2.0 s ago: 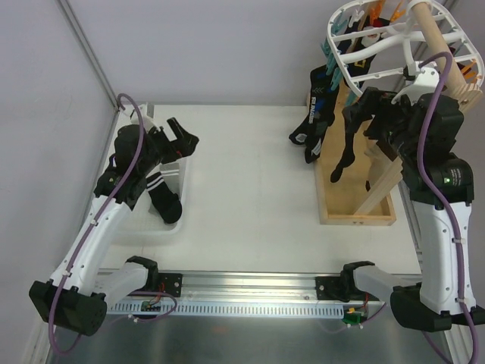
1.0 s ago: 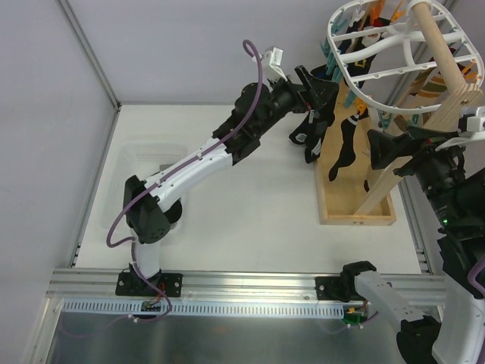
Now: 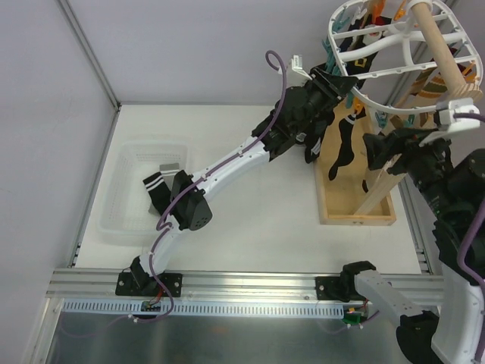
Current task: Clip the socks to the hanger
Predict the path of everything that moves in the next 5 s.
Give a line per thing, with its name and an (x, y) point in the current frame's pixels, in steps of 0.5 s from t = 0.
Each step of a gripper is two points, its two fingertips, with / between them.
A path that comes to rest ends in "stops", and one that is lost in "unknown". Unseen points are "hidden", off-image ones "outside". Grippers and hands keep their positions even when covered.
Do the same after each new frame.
robot's left gripper: (349, 82)/(354, 77) (324, 68)/(328, 64) (318, 63)/(323, 58) (320, 68)/(326, 62) (319, 76)/(326, 71) (315, 92)/(323, 86) (325, 107)/(332, 111) (342, 114)/(349, 122) (354, 110)/(362, 120) (356, 110)/(364, 119) (358, 116)/(365, 125)
robot's right gripper: (366, 133)/(398, 127) (344, 116)/(375, 98) (355, 109)/(376, 93) (366, 112)/(390, 94) (368, 103)/(373, 100) (359, 100)/(364, 97) (347, 93)/(352, 90) (342, 88)/(347, 85) stops

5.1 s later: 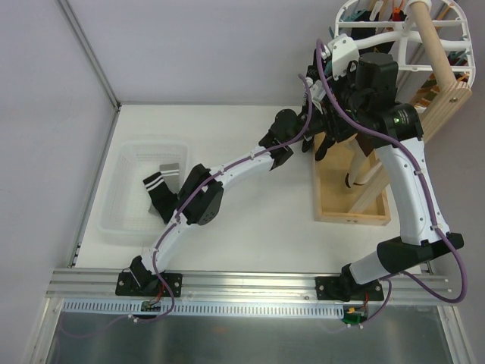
white round clip hanger with socks: (405, 49) (405, 49) (402, 50) (399, 51) (396, 53) stops
robot's left gripper: (358, 116)/(365, 125) (362, 115)/(365, 118) (353, 123)/(354, 125) (347, 120)/(349, 122) (343, 118)/(345, 119) (342, 119)/(343, 120) (341, 119)/(343, 120) (341, 119)/(343, 121) (340, 118)/(342, 120) (339, 117)/(341, 119) (315, 126)/(326, 137)
robot's right gripper: (341, 86)/(345, 84) (341, 86)/(345, 84) (343, 87)/(347, 85) (342, 93)/(361, 89) (333, 114)/(352, 113) (329, 110)/(350, 110) (326, 107)/(346, 107) (324, 105)/(342, 106) (324, 103)/(342, 105) (336, 101)/(337, 102) (339, 102)/(341, 103)

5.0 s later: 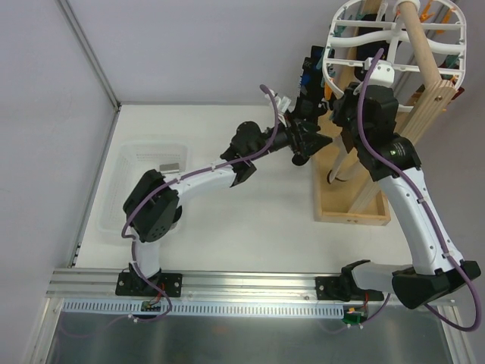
black sock with white stripes: (164, 198) (164, 198) (164, 198) (164, 198) (166, 195) (172, 183) (180, 162) (223, 149) (271, 149) (298, 143) (306, 143)
white round clip hanger with socks: (394, 53) (394, 53) (395, 53) (395, 53) (395, 53) (395, 53) (395, 54) (394, 55) (388, 55) (383, 54) (383, 55)
white plastic basket: (145, 190) (145, 190) (145, 190) (146, 190) (149, 187) (152, 185) stops
robot's left gripper: (320, 126)/(330, 136) (205, 126)/(226, 124) (133, 189)/(150, 171) (140, 188)/(151, 173) (147, 185)/(155, 173) (156, 178)/(156, 177) (156, 141)/(157, 140) (218, 133)/(218, 133) (271, 137)/(271, 137) (302, 123)/(302, 123) (312, 115)/(312, 116)

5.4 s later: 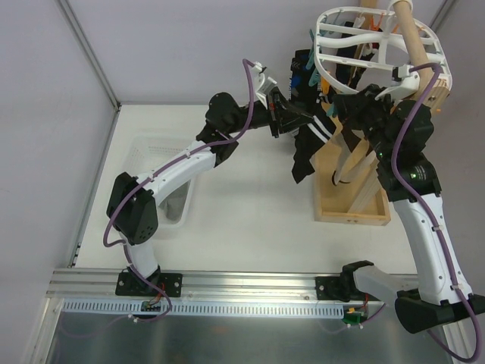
black sock with white stripes: (311, 143) (306, 139) (302, 137) (303, 136) (307, 136) (309, 135) (310, 134) stops
white round clip hanger with socks: (383, 56) (386, 57) (391, 59) stops
robot's right gripper: (336, 96)/(338, 96) (338, 97)/(340, 97) (344, 99)/(346, 100) (343, 100)/(345, 101) (341, 101)/(343, 102) (342, 100)/(344, 101) (339, 98)/(341, 99) (342, 99)/(344, 100) (346, 99)/(348, 100) stops

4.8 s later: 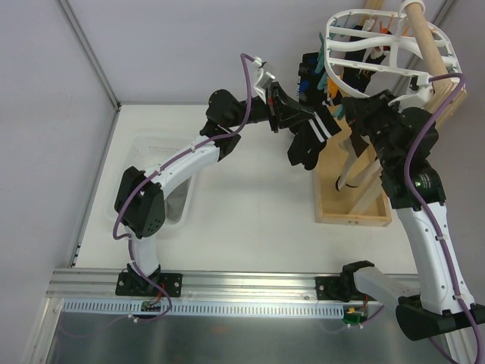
black sock with white stripes: (313, 136) (312, 137) (311, 138) (308, 136) (302, 136) (306, 146) (312, 154) (314, 150) (316, 151) (320, 151) (323, 151)
robot's left gripper: (314, 113)/(314, 114) (315, 115)/(315, 116) (317, 117)/(317, 117) (314, 115)/(314, 116) (308, 110)/(309, 111) (317, 125)/(317, 126) (327, 131)/(327, 132) (330, 131)/(331, 132) (334, 130)/(335, 131) (338, 129)/(338, 130) (342, 126)/(342, 126)

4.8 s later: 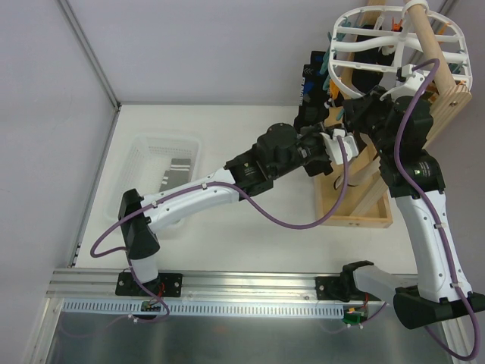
black sock with white stripes: (324, 151) (320, 150) (313, 148) (311, 145) (312, 141) (296, 133) (303, 135) (307, 134) (286, 130) (225, 136) (162, 158)
robot's left gripper: (342, 125)/(342, 126) (339, 124)/(339, 125) (326, 132)/(326, 133) (319, 115)/(319, 115) (319, 116)/(319, 116) (303, 104)/(304, 105) (310, 106)/(310, 106) (316, 108)/(316, 108) (296, 111)/(296, 111) (215, 111)/(215, 111) (160, 134)/(160, 134)
robot's right gripper: (348, 102)/(350, 103) (349, 103)/(352, 104) (352, 104)/(354, 104) (351, 104)/(353, 104) (348, 102)/(350, 103) (351, 101)/(353, 102) (349, 100)/(351, 101) (352, 98)/(354, 99) (353, 100)/(355, 101) (356, 104)/(358, 105) (357, 108)/(359, 109)

